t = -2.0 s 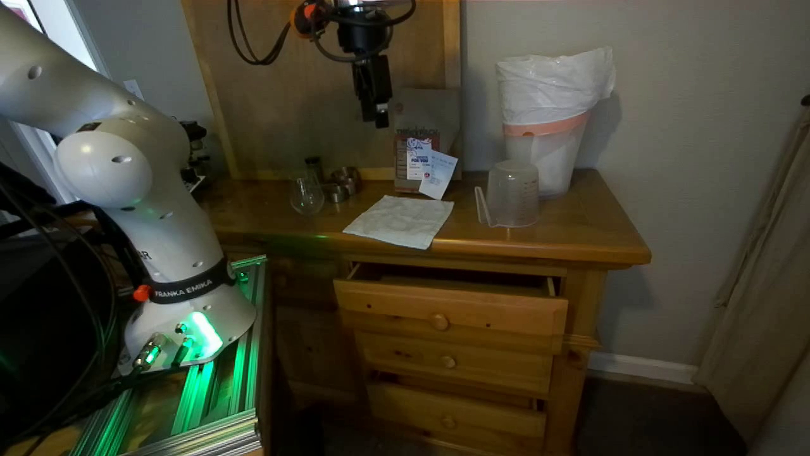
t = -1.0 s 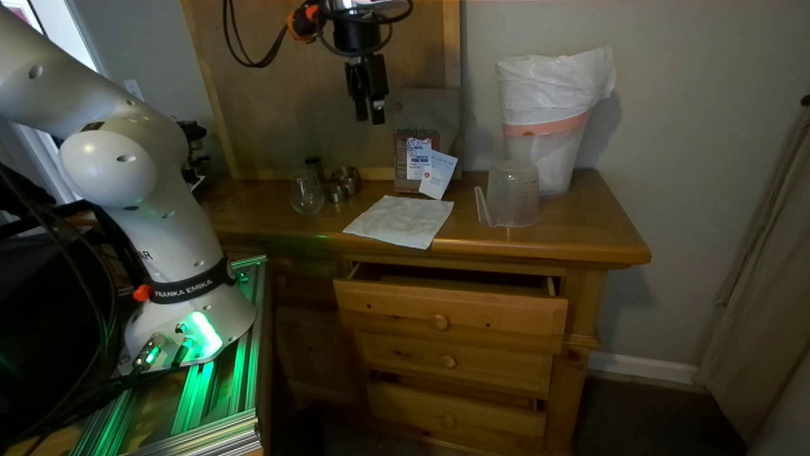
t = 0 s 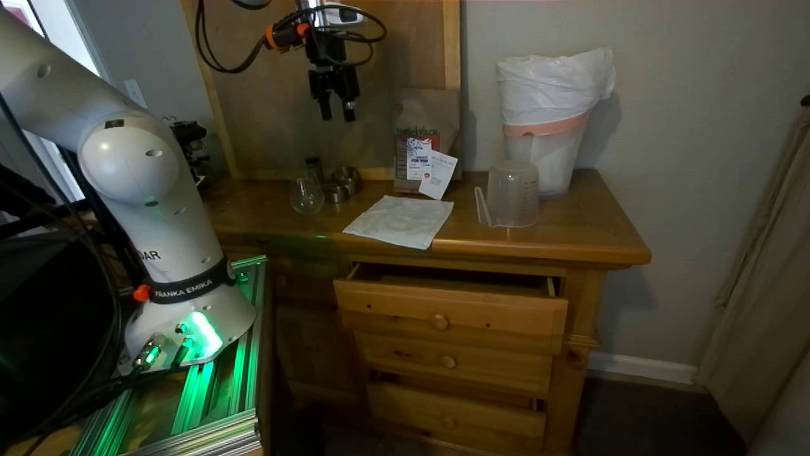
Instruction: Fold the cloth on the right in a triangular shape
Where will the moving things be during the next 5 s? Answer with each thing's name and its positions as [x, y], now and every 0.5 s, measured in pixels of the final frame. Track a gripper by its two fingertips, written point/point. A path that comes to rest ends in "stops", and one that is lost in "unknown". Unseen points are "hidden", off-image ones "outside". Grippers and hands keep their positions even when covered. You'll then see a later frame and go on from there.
gripper: [351, 120]/[330, 120] [341, 122]/[323, 123] [334, 139]/[321, 140] [337, 140]/[323, 141] [348, 156]/[332, 155] [363, 172]/[348, 171] [383, 179]/[368, 179] [390, 191]/[378, 190] [391, 196]/[380, 195] [387, 198]/[385, 198] [387, 197]/[386, 196]

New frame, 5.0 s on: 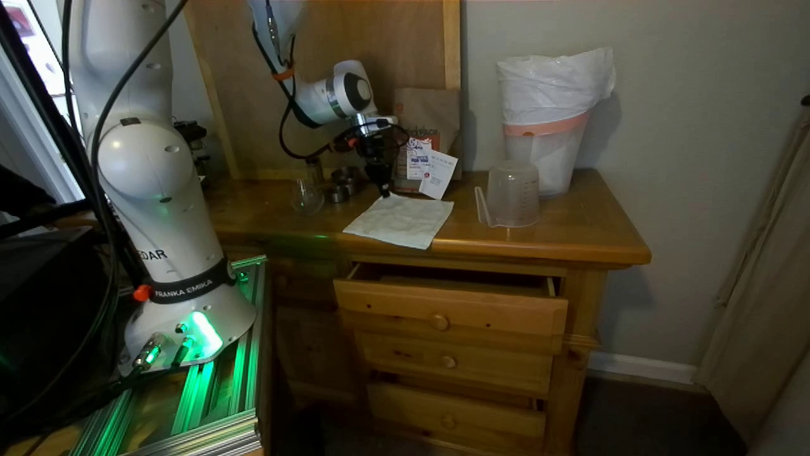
gripper: [387, 197]/[386, 196] [378, 185]/[378, 184] [387, 182]/[387, 182] [396, 187]/[395, 187] [394, 196]/[393, 195] [394, 201]/[394, 201] [401, 203]/[401, 203] [400, 212]/[400, 212] [402, 215]/[401, 214] [404, 213]/[399, 210] [393, 199]/[388, 192]

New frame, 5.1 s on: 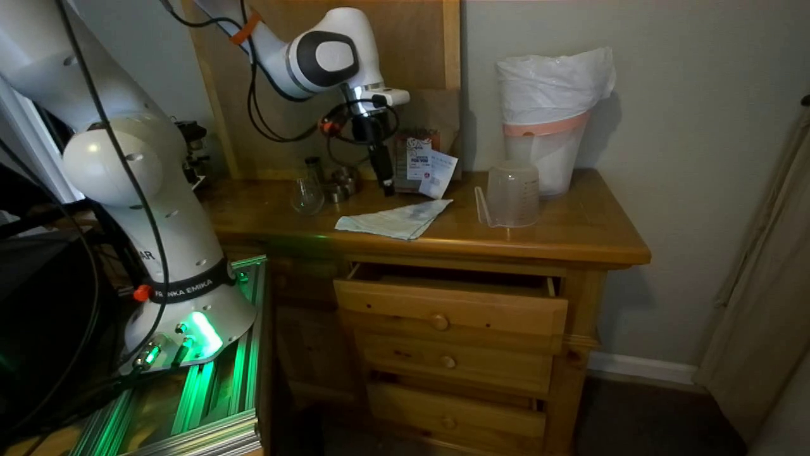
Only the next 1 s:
gripper: [392, 195]/[386, 187] [379, 137]/[371, 134] [340, 107]/[331, 103]

